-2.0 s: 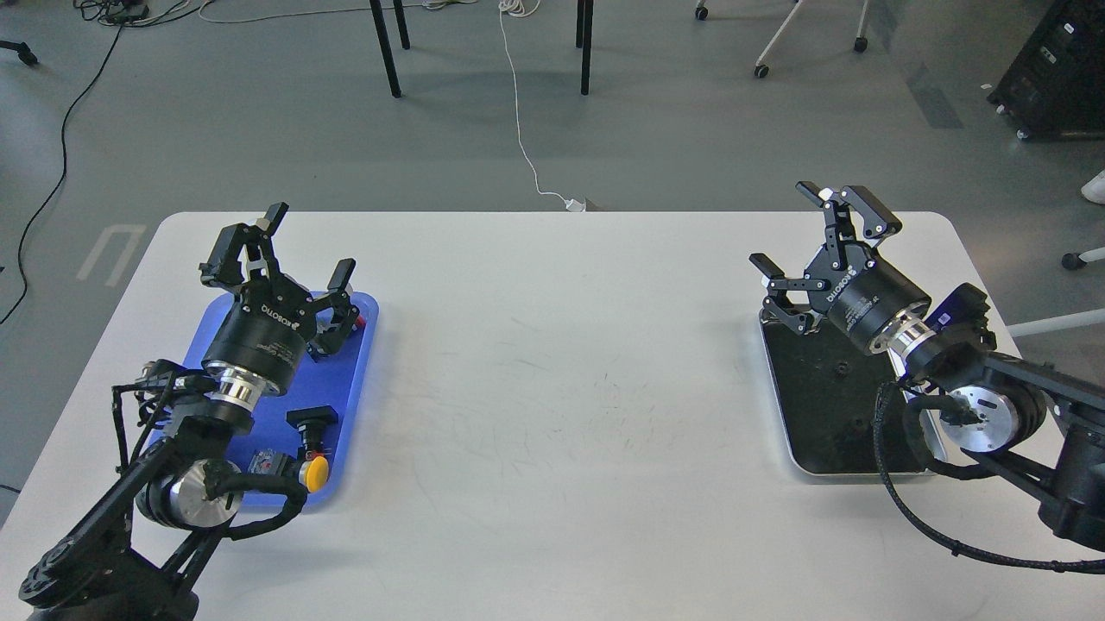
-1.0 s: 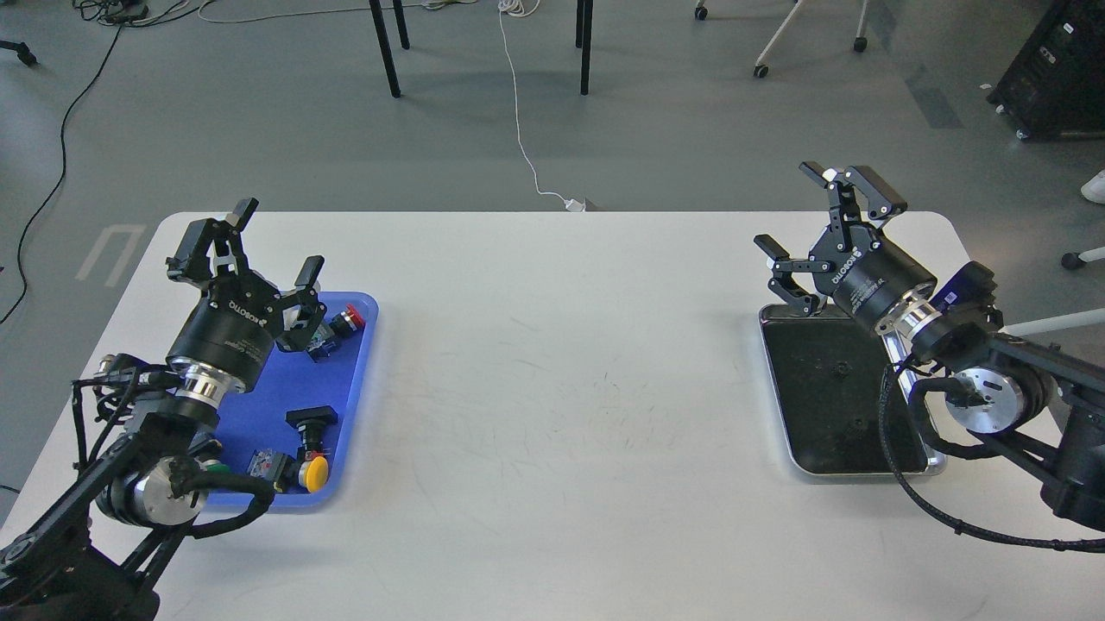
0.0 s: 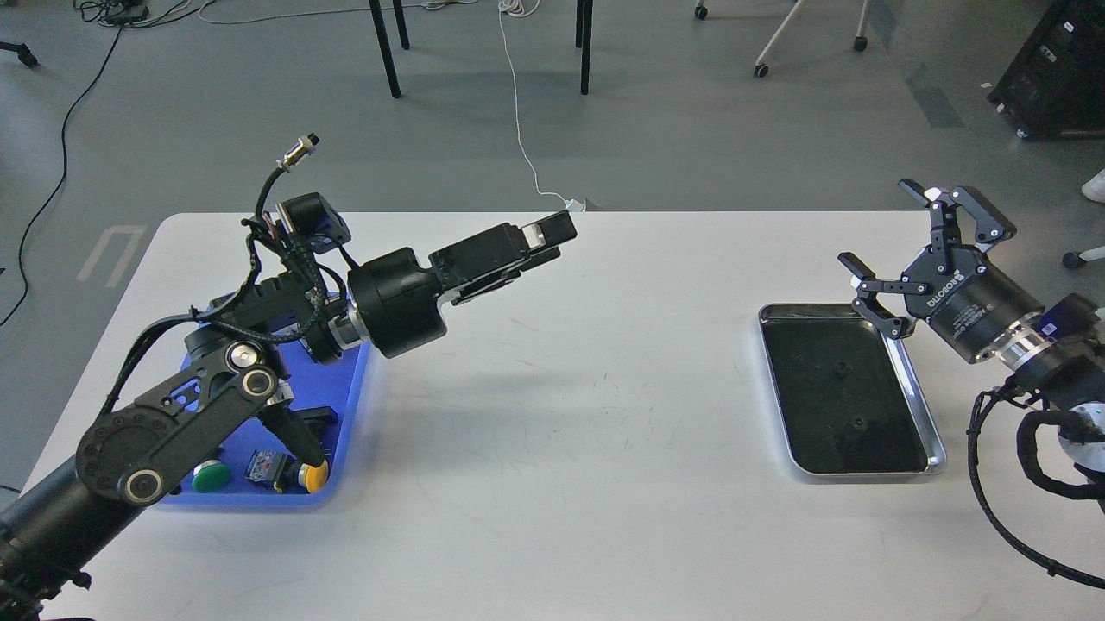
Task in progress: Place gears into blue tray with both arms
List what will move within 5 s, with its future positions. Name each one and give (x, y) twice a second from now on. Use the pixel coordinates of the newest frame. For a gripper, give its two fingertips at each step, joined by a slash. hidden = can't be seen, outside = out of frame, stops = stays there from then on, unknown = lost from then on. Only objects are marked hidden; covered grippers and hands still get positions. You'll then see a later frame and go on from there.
small black gear: (841, 369) (841, 369) (841, 369) (841, 369) (841, 369) (841, 369) (841, 370) (789, 365) (698, 354) (612, 368) (595, 393)
robot's left gripper: (572, 218)/(560, 242) (501, 184)/(509, 229) (483, 181)/(496, 230) (477, 182)/(492, 231) (479, 183)/(493, 231) (478, 182)/(493, 231) (476, 180)/(491, 229) (476, 178)/(491, 228) (463, 159)/(482, 210) (390, 125)/(422, 181) (384, 128)/(417, 183)
robot's right gripper: (900, 184)/(843, 251) (890, 226)/(910, 267) (875, 360)/(925, 329) (868, 365)/(902, 338) (850, 369)/(882, 343) (829, 379)/(854, 359) (843, 383)/(853, 374) (850, 381)/(859, 374) (761, 295)/(770, 288) (602, 376)/(609, 365) (600, 401)/(608, 389)

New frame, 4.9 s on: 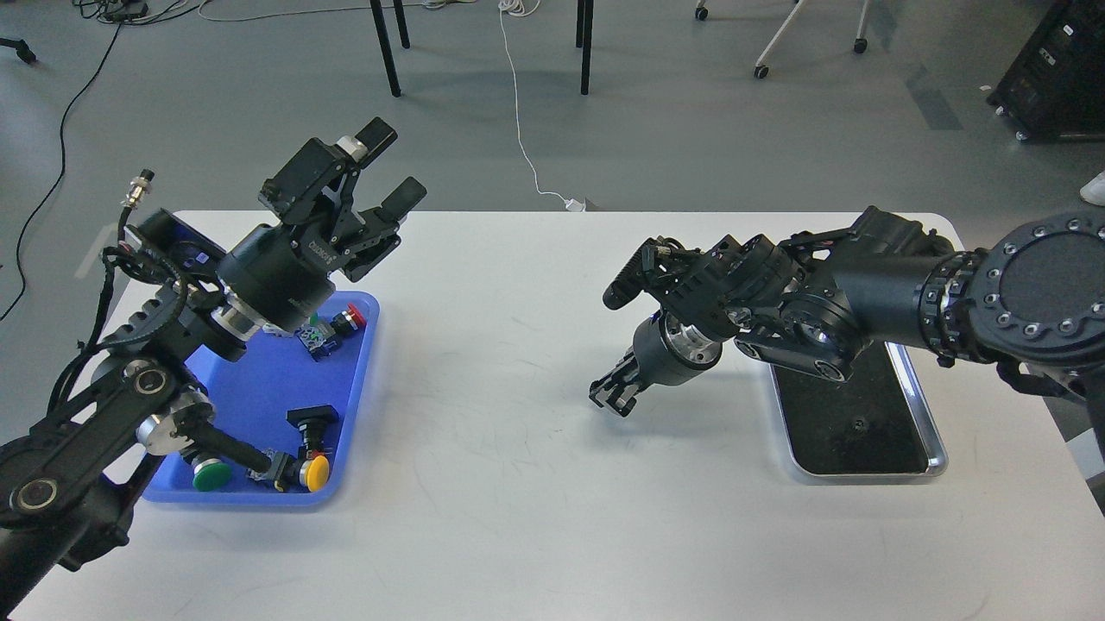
small black gear: (597, 393) (584, 392) hidden (584, 386) (584, 386) hidden (584, 386) (586, 386) (578, 354) (402, 313) (316, 333)
robot's left gripper: (384, 127)/(417, 183) (386, 134)/(419, 189) (388, 137)/(420, 192) (433, 174)/(445, 218) (598, 313)/(560, 297) (628, 384)/(596, 329) (607, 401)/(582, 351) (594, 395)/(591, 388) (587, 386)/(583, 378) (430, 287)/(424, 280) (270, 361)/(261, 356)
robot's right gripper: (601, 400)/(608, 390) (581, 408)/(594, 394) (567, 407)/(603, 370) (613, 251)/(654, 273) (845, 170)/(815, 237) (872, 168)/(833, 233) (894, 202)/(839, 260) (896, 203)/(840, 261) (894, 204)/(839, 261) (885, 205)/(830, 263) (876, 205)/(821, 263)

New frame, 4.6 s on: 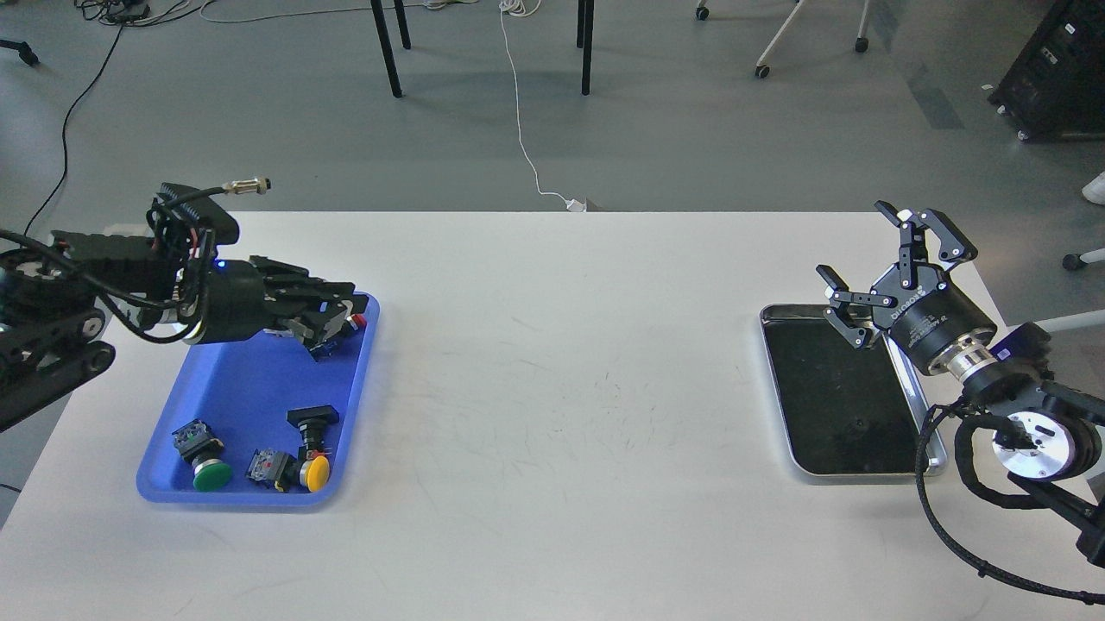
small black gear: (352, 304) (306, 342) (259, 380) (243, 393) stops
small black gear: (860, 423) (860, 423) (860, 423) (860, 423) (860, 423) (860, 423) hidden hidden hidden (846, 418) (778, 389)
robot's left gripper: (374, 296)/(368, 290) (260, 365)/(250, 360) (263, 378)/(217, 353) (356, 176)/(324, 191) (344, 138)/(372, 195) (342, 177)/(376, 233) stops
robot's right gripper: (880, 205)/(825, 263) (876, 205)/(821, 263) (873, 205)/(818, 263) (853, 195)/(805, 257) (824, 273)/(844, 313) (884, 419)/(934, 393) (853, 427)/(891, 400) (842, 434)/(873, 409) (844, 434)/(864, 416) (846, 430)/(856, 421) (789, 356)/(800, 347)

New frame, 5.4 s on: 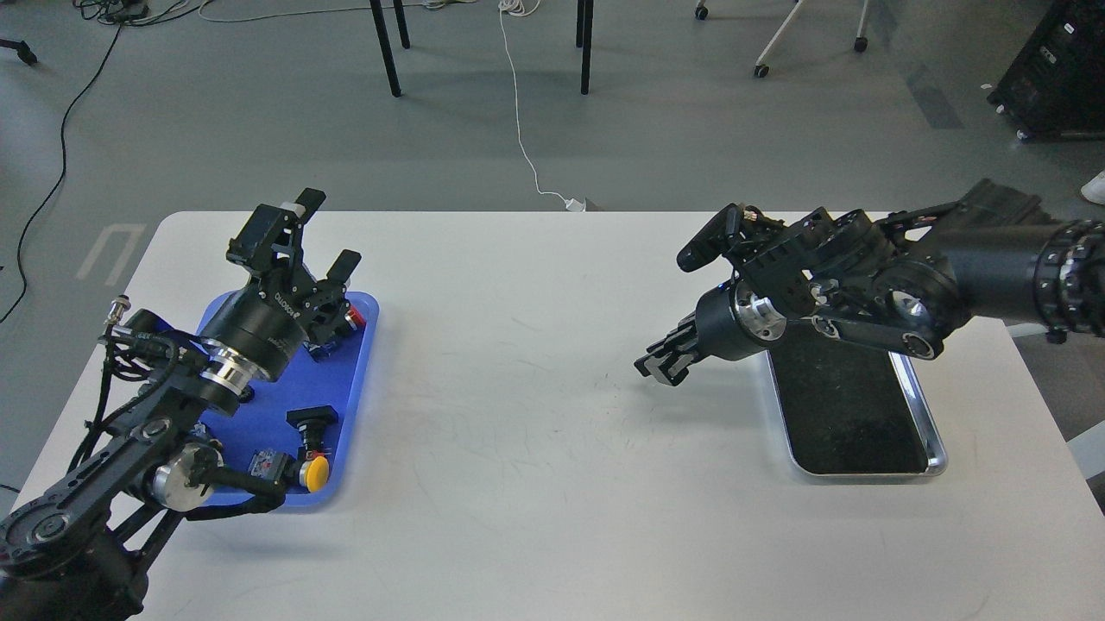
small black gear: (646, 366) (592, 409) (587, 416) (590, 416) (591, 416) (591, 416) (591, 416) (591, 416) (591, 416) (565, 398) (420, 338)
robot's left gripper: (316, 195)/(353, 251) (303, 204)/(341, 260) (305, 207)/(343, 262) (298, 211)/(334, 266) (314, 177)/(344, 228) (553, 375)/(516, 335) (621, 431)/(598, 369) (605, 436)/(589, 391) (591, 422)/(586, 408) (589, 406)/(584, 395) (393, 335)/(387, 324)
robot's right gripper: (650, 368)/(659, 357) (591, 412)/(601, 400) (583, 423)/(598, 406) (601, 379)/(643, 349) (718, 194)/(724, 247) (871, 217)/(819, 276) (881, 231)/(829, 289) (878, 229)/(826, 288) (877, 230)/(825, 288) stops

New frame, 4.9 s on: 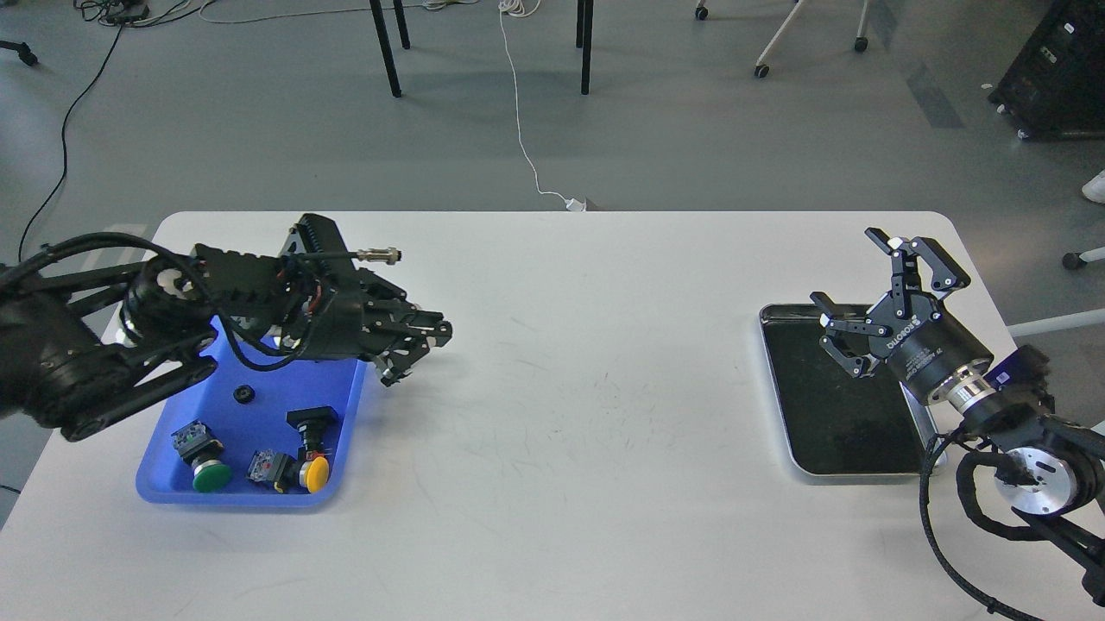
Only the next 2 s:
small black gear: (444, 331) (306, 373) (270, 359) stops
robot's left gripper: (439, 337)/(433, 326) (308, 377)/(300, 368) (275, 362)/(265, 353) (275, 365)/(243, 336) (339, 227)/(288, 207)

